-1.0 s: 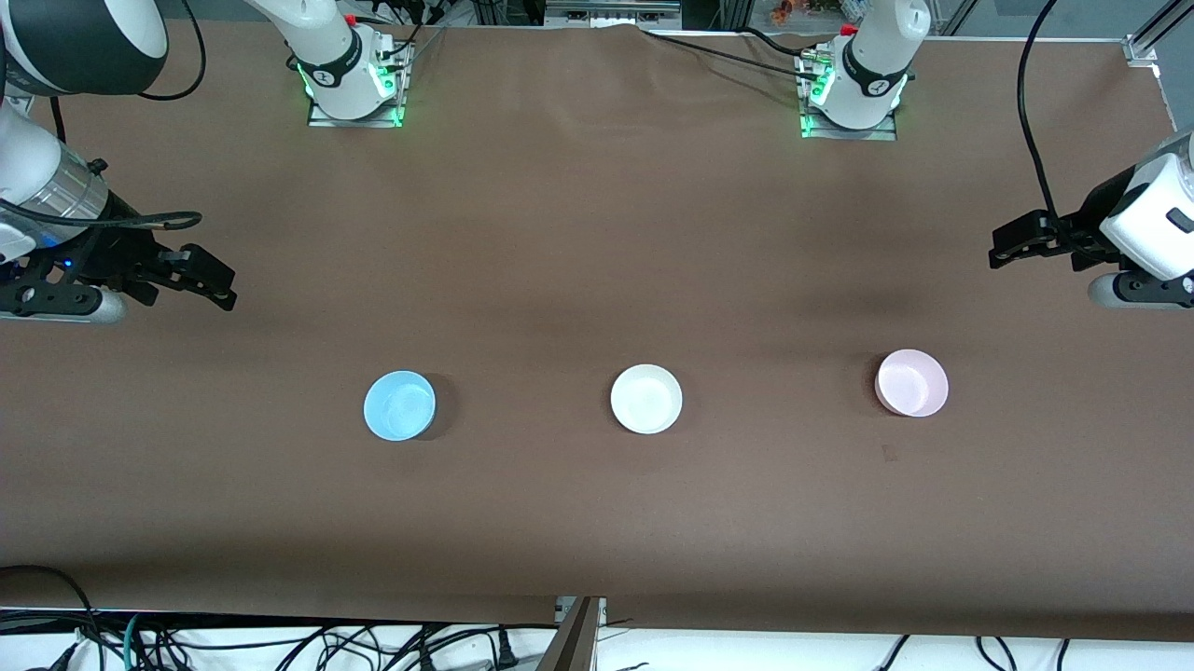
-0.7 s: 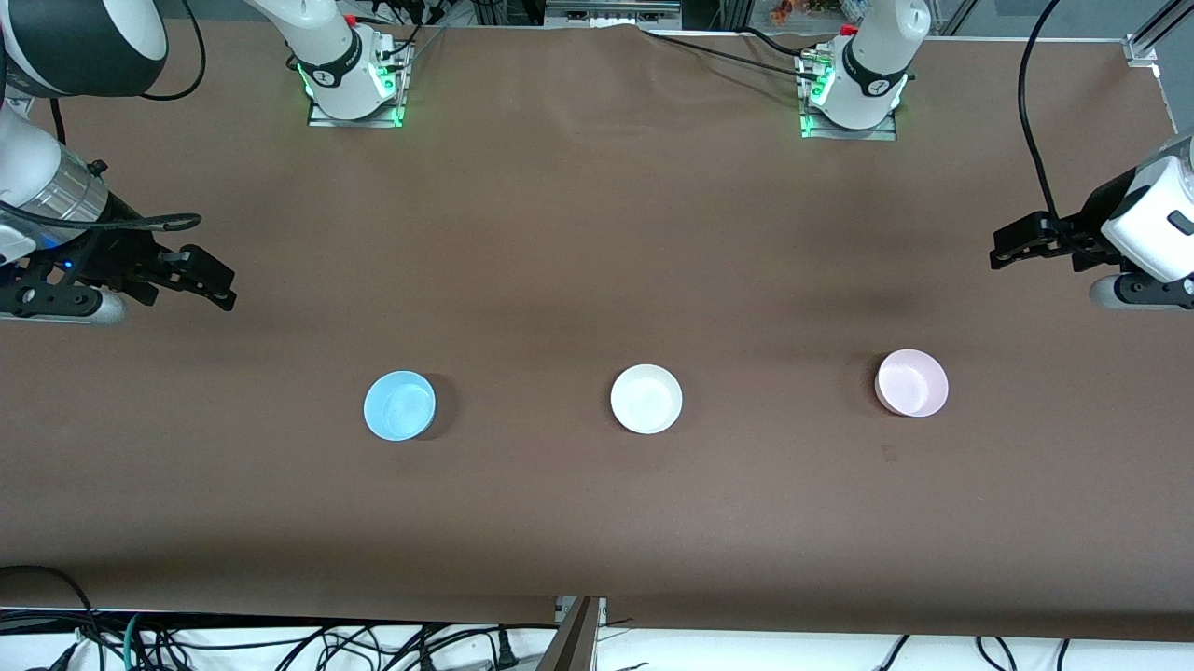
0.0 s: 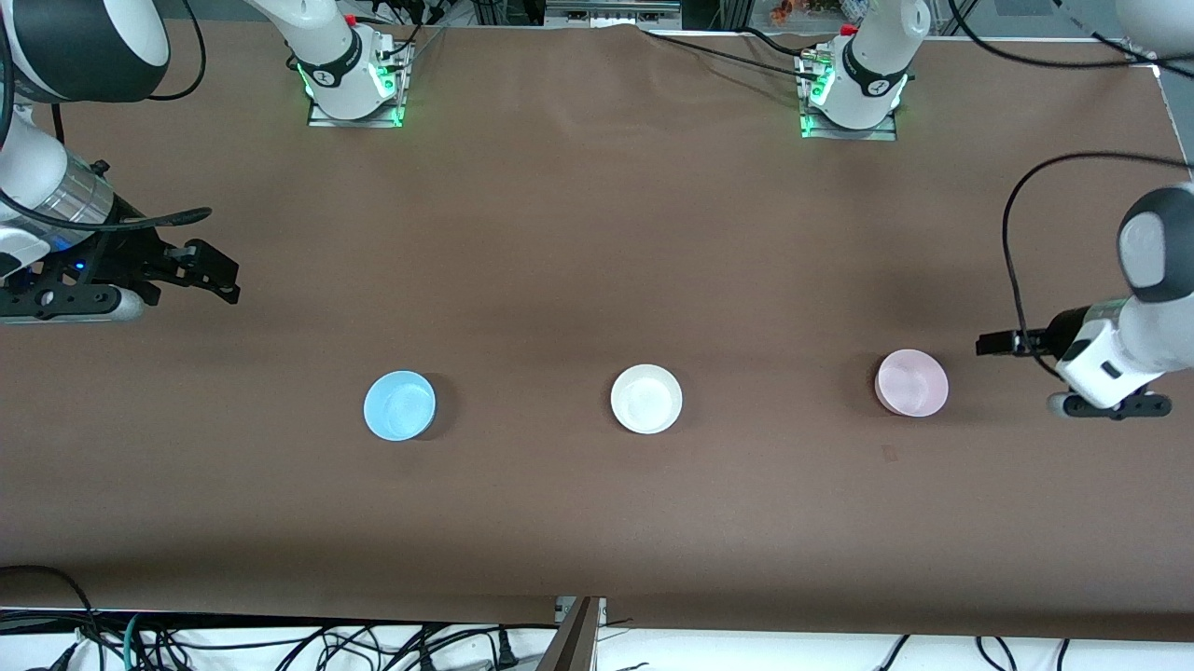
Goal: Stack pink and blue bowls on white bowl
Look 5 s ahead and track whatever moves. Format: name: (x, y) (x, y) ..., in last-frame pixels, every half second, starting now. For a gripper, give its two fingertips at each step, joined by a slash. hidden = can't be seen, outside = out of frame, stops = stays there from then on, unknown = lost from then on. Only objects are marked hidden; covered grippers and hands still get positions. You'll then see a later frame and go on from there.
pink bowl: (912, 382) (912, 382) (912, 382) (912, 382) (904, 390) (840, 398) (696, 382) (653, 380) (647, 391) stops
blue bowl: (399, 404) (399, 404) (399, 404) (399, 404) (399, 404) (399, 404) (399, 404) (399, 404) (410, 408) (422, 409) (424, 399)
robot's left gripper: (978, 349)/(1036, 349) (942, 379)/(991, 380) (924, 389)/(965, 392) (929, 390)/(955, 393) (942, 391)/(943, 391) (876, 404)/(877, 405) (722, 380)/(723, 380) (683, 381)/(684, 381) (682, 391)/(683, 391) stops
robot's right gripper: (161, 300)/(233, 298) (159, 302)/(232, 299) (169, 305)/(241, 302) (189, 318)/(259, 315) (213, 332)/(279, 329) (230, 354)/(295, 346) (311, 405)/(364, 399) (356, 408)/(393, 403) (379, 409)/(380, 409) (388, 414)/(389, 414) (388, 396)/(389, 396)

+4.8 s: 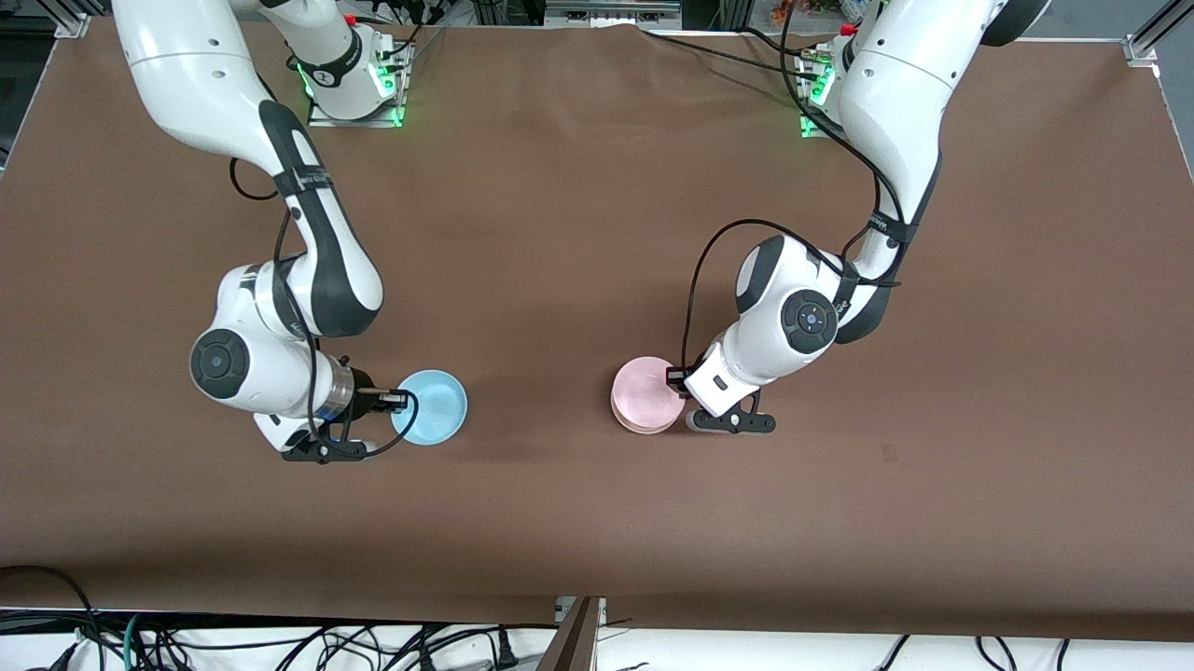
blue bowl: (429, 406) (416, 387) (404, 368) (466, 361) (571, 360) (641, 369) (646, 386) (642, 393) stops
robot's left gripper: (681, 392)/(682, 392) (677, 389)/(678, 389) (665, 391)/(684, 392) (734, 369)/(789, 368) (868, 283)/(937, 279) (971, 255)/(1046, 252) (960, 258)/(1033, 256) (958, 262)/(1030, 261) stops
robot's right gripper: (396, 407)/(397, 407) (365, 375)/(366, 375) (357, 363)/(358, 363) (402, 362)/(403, 362) (538, 350)/(539, 350) (610, 354)/(611, 355) (619, 375)/(620, 375) (612, 380)/(612, 380) (609, 379)/(615, 381) (570, 383)/(608, 395) (333, 374)/(397, 383)

